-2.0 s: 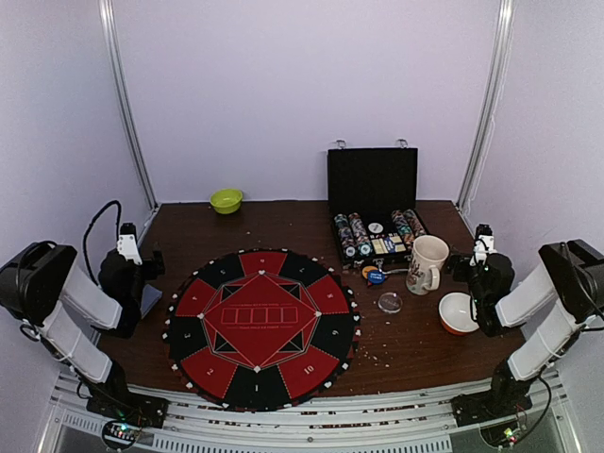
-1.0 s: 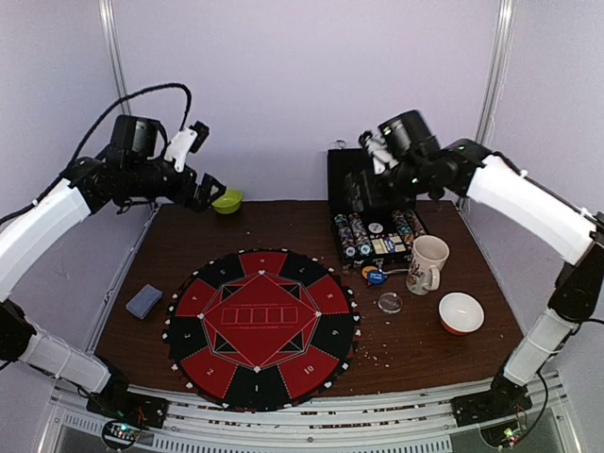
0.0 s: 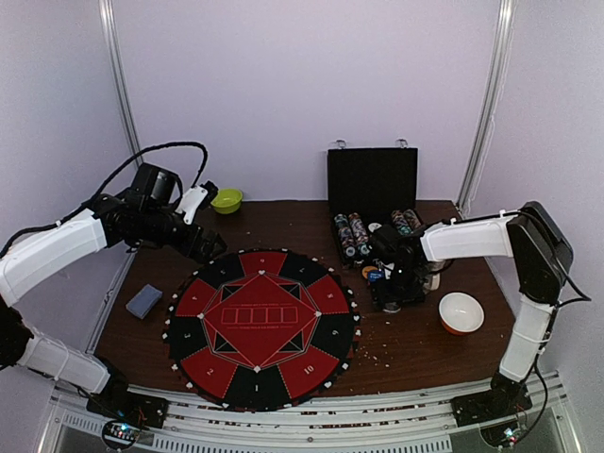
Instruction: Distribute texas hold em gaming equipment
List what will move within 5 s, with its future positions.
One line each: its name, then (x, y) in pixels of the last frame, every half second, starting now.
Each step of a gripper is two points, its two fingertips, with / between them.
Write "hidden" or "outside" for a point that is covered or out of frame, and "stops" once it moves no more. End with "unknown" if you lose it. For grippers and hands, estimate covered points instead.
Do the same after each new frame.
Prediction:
clear round dealer button: (390, 303) (391, 301) hidden hidden hidden hidden (262, 392) stops
left gripper: (226, 246)/(209, 261) (226, 246)/(209, 261) (226, 241)/(208, 259) (215, 232)/(198, 250) (213, 230)/(196, 249) (213, 230)/(196, 249) (215, 226)/(198, 246) (220, 224)/(203, 243) (226, 229)/(210, 246) stops
right gripper: (381, 308)/(400, 302) (381, 304)/(399, 299) (352, 303)/(348, 292) (243, 383)/(260, 390) (246, 392)/(267, 400) (248, 398)/(274, 402) (267, 338)/(286, 339) (346, 237)/(344, 220) (361, 276)/(386, 272) (366, 282)/(386, 276) (366, 282)/(385, 277)

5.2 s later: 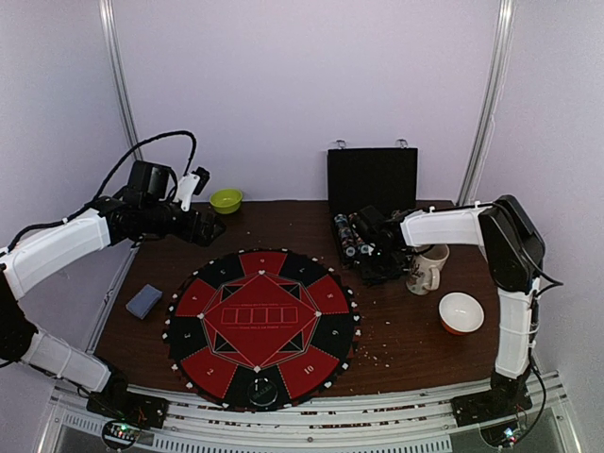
blue small blind button: hidden hidden hidden (261, 261) hidden hidden (215, 288) (188, 327) (181, 333) (176, 332) (176, 332)
left gripper: (226, 226)/(210, 244) (226, 226)/(210, 244) (235, 230)/(226, 240) (238, 246)/(235, 251) (247, 252)/(245, 257) (250, 262)/(248, 268) (216, 284)/(213, 289) (188, 324)/(185, 330) (177, 324)/(170, 339) (168, 289)/(155, 307) (179, 229)/(167, 228)
right gripper: (366, 281)/(384, 277) (366, 272)/(382, 269) (314, 287)/(308, 280) (262, 269)/(263, 259) (255, 269)/(256, 258) (259, 278)/(258, 265) (283, 304)/(273, 286) (310, 316)/(292, 296) (317, 309)/(300, 289) (331, 288)/(327, 273) (356, 274)/(381, 270)

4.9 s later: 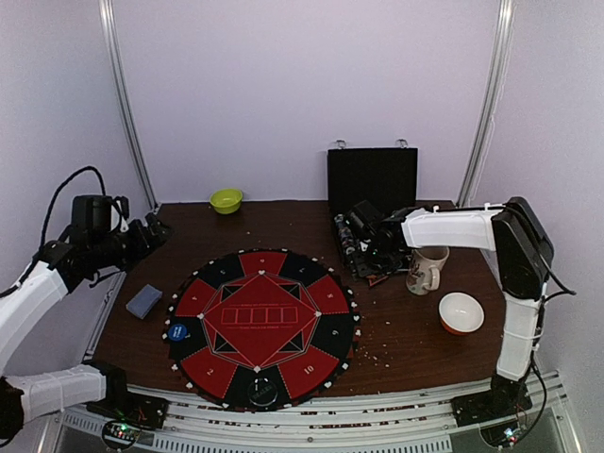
orange big blind button: (370, 272) (370, 272) (370, 272) hidden hidden hidden (291, 263) (276, 253) (257, 242) (241, 249) (225, 257)
left gripper: (172, 229)/(159, 222) (198, 229)/(187, 241) (198, 226)/(187, 240) (196, 224)/(186, 238) (196, 225)/(186, 239) (197, 225)/(186, 239) (230, 220)/(226, 226) (248, 224)/(247, 229) (256, 233)/(255, 238) (240, 243)/(238, 248) (224, 252)/(221, 257)
right gripper: (356, 275)/(381, 270) (357, 272)/(381, 269) (358, 274)/(381, 270) (360, 276)/(378, 274) (360, 271)/(377, 267) (350, 278)/(346, 270) (303, 271)/(308, 264) (275, 260)/(281, 254) (259, 251)/(265, 242) (275, 258)/(292, 224) (291, 264)/(318, 205)

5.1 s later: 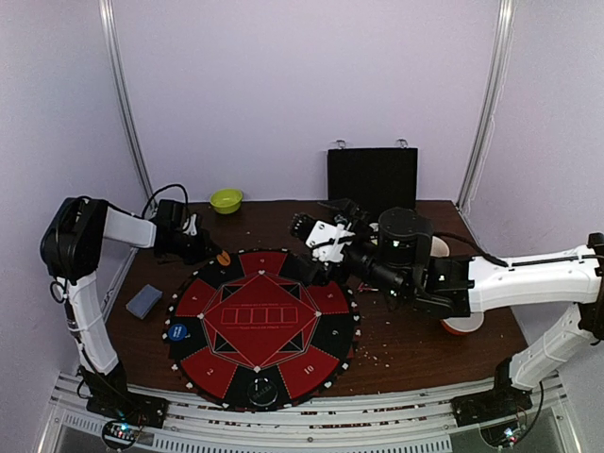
orange big blind button: (223, 258) (229, 262) (229, 267) stops
left gripper: (223, 253)/(219, 259) (230, 258)/(225, 264) (224, 256)/(215, 267) (213, 217)/(204, 229) (207, 207)/(198, 218) (203, 215)/(195, 226) (202, 221)/(194, 232) (205, 224)/(196, 235) (207, 226)/(198, 237) (209, 231)/(199, 241) (209, 232)/(198, 243)
right gripper: (293, 265)/(321, 203) (301, 268)/(324, 204) (315, 244)/(312, 213) (334, 224)/(345, 223) (342, 229)/(362, 234) (346, 243)/(363, 244) (347, 254)/(362, 252) (345, 259)/(360, 257) stops

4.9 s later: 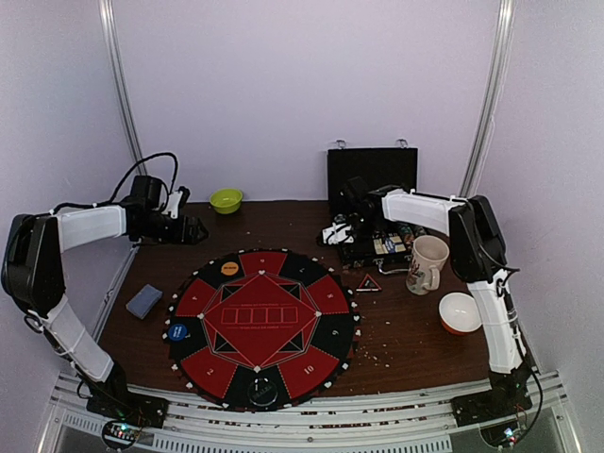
left gripper: (209, 232)/(198, 243) (209, 233)/(198, 243) (210, 234)/(199, 244) (210, 236)/(199, 245) (210, 238)/(199, 246) (211, 240)/(200, 248) (211, 236)/(200, 245) (211, 208)/(196, 223) (271, 267)/(240, 277) (295, 265)/(276, 276) (301, 262)/(285, 273)
right gripper: (343, 259)/(358, 257) (344, 259)/(358, 257) (344, 259)/(358, 257) (344, 259)/(358, 257) (344, 259)/(359, 258) (344, 260)/(358, 258) (345, 255)/(359, 253) (357, 203)/(368, 205) (305, 256)/(314, 251) (288, 266)/(293, 258) (287, 266)/(292, 259)

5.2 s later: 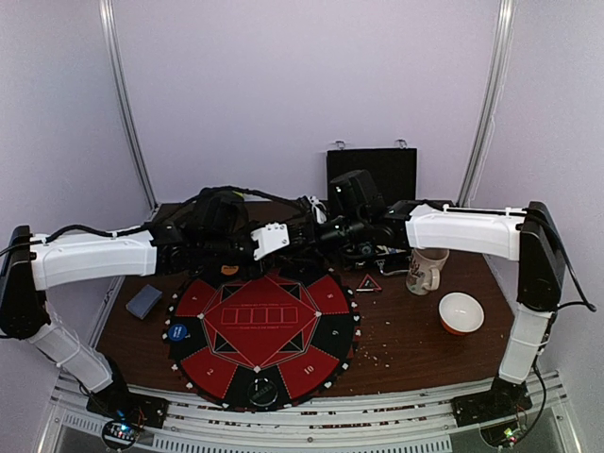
left gripper: (302, 261)/(287, 273) (282, 256)/(274, 263) (214, 274)/(199, 282) (188, 294)/(170, 294) (184, 298)/(167, 296) (187, 299)/(162, 299) (197, 272)/(186, 285) (202, 253)/(193, 266) (207, 243)/(197, 257) stops
right gripper: (288, 266)/(293, 259) (290, 252)/(274, 238) (318, 231)/(299, 224) (329, 228)/(310, 220) (329, 229)/(309, 222) (328, 225)/(309, 218) (348, 225)/(335, 218) (349, 243)/(356, 237) (358, 246)/(374, 242) (367, 245)/(382, 242) (366, 255)/(381, 251)

